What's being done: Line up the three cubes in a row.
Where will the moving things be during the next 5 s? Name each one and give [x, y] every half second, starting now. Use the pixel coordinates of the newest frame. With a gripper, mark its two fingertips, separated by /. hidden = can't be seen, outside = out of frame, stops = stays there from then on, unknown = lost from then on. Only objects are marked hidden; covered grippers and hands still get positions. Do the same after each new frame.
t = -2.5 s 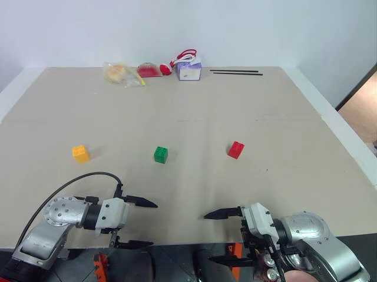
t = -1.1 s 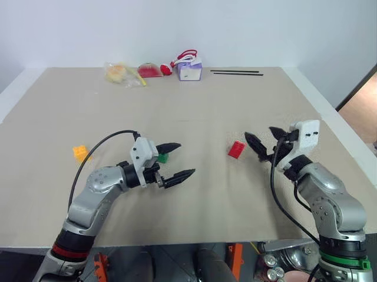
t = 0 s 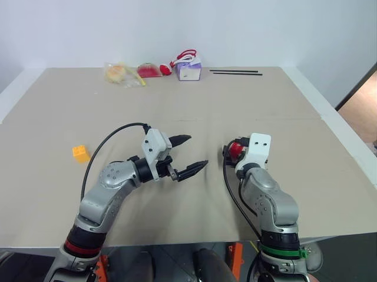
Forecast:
red cube: [236, 150] [239, 149] [243, 145] [214, 177] [213, 184] [213, 189] stops
green cube: hidden hidden hidden [161, 155] [161, 155] [161, 155] [161, 155] [161, 155] [162, 155] [166, 155] [170, 170]
left gripper: [191, 136]/[208, 161] [192, 136]/[209, 160] [193, 139]/[209, 164] [169, 160]/[173, 191] [165, 158]/[171, 186] [163, 150]/[175, 174] [152, 146]/[172, 161] [149, 150]/[173, 160] [152, 150]/[176, 157] [159, 152]/[173, 154] [168, 164]/[177, 174]
right gripper: [250, 146]/[225, 146] [246, 149]/[232, 147] [250, 144]/[235, 145] [216, 170]/[209, 186] [211, 169]/[207, 190] [206, 165]/[207, 191] [204, 144]/[202, 169] [200, 134]/[194, 159] [199, 132]/[193, 157] [200, 131]/[193, 157] [207, 148]/[204, 177]

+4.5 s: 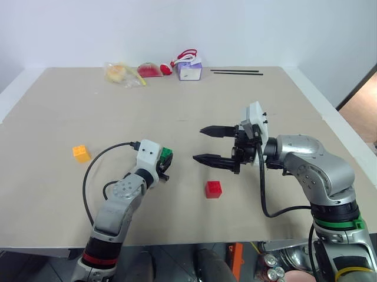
green cube: [166, 155] [170, 170] [173, 185] [174, 187] [174, 190] stops
left gripper: [159, 152]/[173, 154] [168, 164]/[177, 174] [175, 175]/[180, 190] [177, 171]/[184, 192] [179, 166]/[187, 194] [154, 152]/[170, 171] [117, 151]/[140, 158] [79, 150]/[111, 144] [69, 152]/[101, 143] [65, 152]/[98, 143] [69, 154]/[102, 147]
right gripper: [200, 131]/[193, 157] [207, 148]/[204, 177] [209, 162]/[210, 194] [209, 160]/[209, 193] [209, 159]/[209, 192] [203, 149]/[204, 181] [197, 137]/[196, 168] [190, 126]/[188, 155] [190, 124]/[186, 153] [190, 125]/[187, 154] [190, 127]/[187, 155]

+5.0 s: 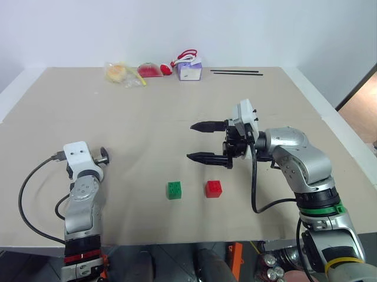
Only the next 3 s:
yellow cube: hidden [85, 152] [157, 175] [141, 177] [137, 190] [135, 193] [135, 193]
left gripper: [69, 154]/[102, 147] [78, 152]/[92, 149] [154, 170]/[164, 182] [140, 169]/[146, 184] [138, 182]/[141, 200] [140, 183]/[139, 210] [148, 171]/[145, 199]
right gripper: [190, 127]/[187, 155] [190, 127]/[187, 156] [203, 139]/[204, 172] [206, 143]/[206, 177] [207, 145]/[207, 179] stops

